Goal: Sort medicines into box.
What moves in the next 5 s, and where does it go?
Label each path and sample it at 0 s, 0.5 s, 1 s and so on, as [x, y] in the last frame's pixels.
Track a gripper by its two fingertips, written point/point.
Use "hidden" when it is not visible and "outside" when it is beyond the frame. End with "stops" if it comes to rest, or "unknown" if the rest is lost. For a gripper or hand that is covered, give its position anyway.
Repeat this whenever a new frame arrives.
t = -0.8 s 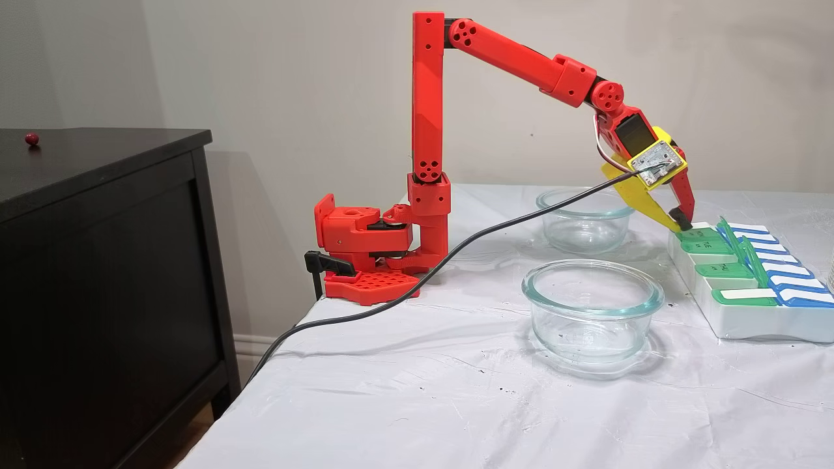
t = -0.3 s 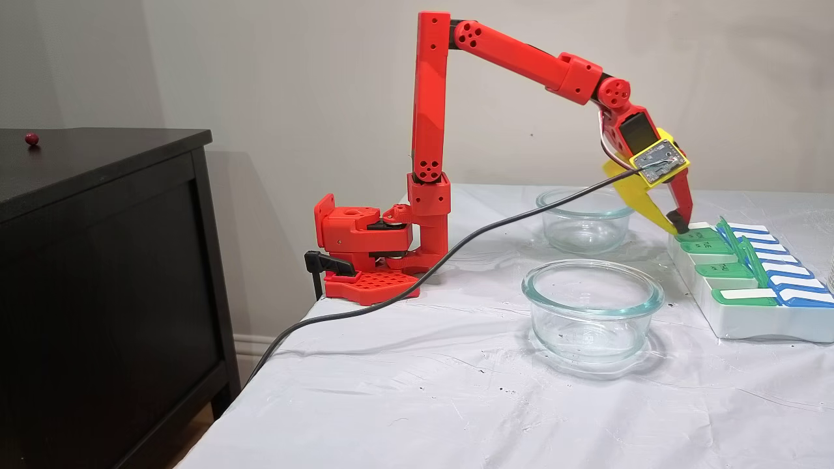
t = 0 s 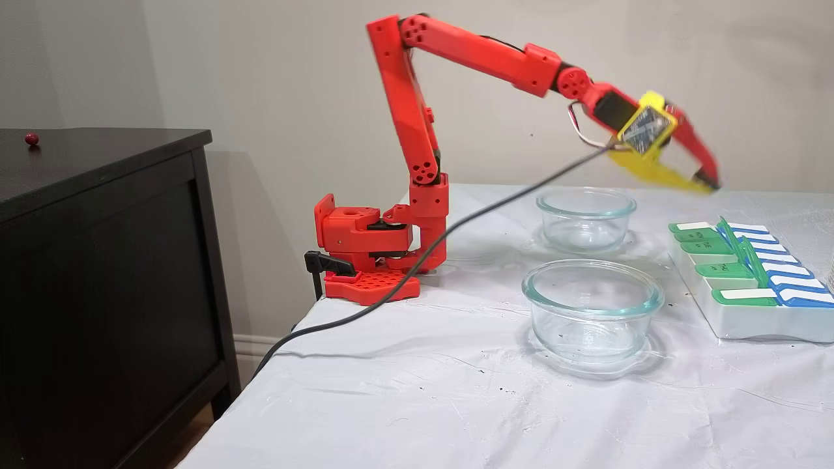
green pill compartment lid: [727, 236] [727, 236] [727, 238] [725, 244] [715, 254] stops
green pill compartment lid: [753, 262] [753, 262] [753, 262] [753, 262] [753, 262] [753, 262] [751, 264] [736, 279] stops
red and yellow gripper: [711, 193]/[718, 188] [748, 203]/[755, 198] [719, 248]/[727, 242] [735, 251]/[742, 245] [708, 255]/[716, 250] [743, 230]/[751, 225] [759, 255]/[766, 248] [719, 276]/[728, 272] [737, 276]/[747, 272] [723, 275]/[734, 270] [693, 266]/[704, 262]

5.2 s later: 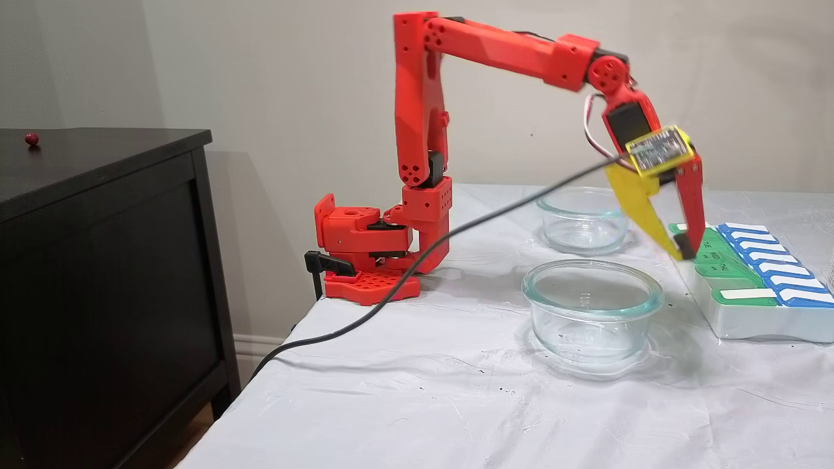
red and yellow gripper: [680, 261]/[691, 257] [724, 228]/[733, 222] [718, 265]/[728, 259] [699, 280]/[710, 276] [691, 267]/[702, 262] [678, 242]/[687, 236] [571, 253]/[581, 248] [512, 281]/[523, 278] [506, 284]/[514, 278] stops

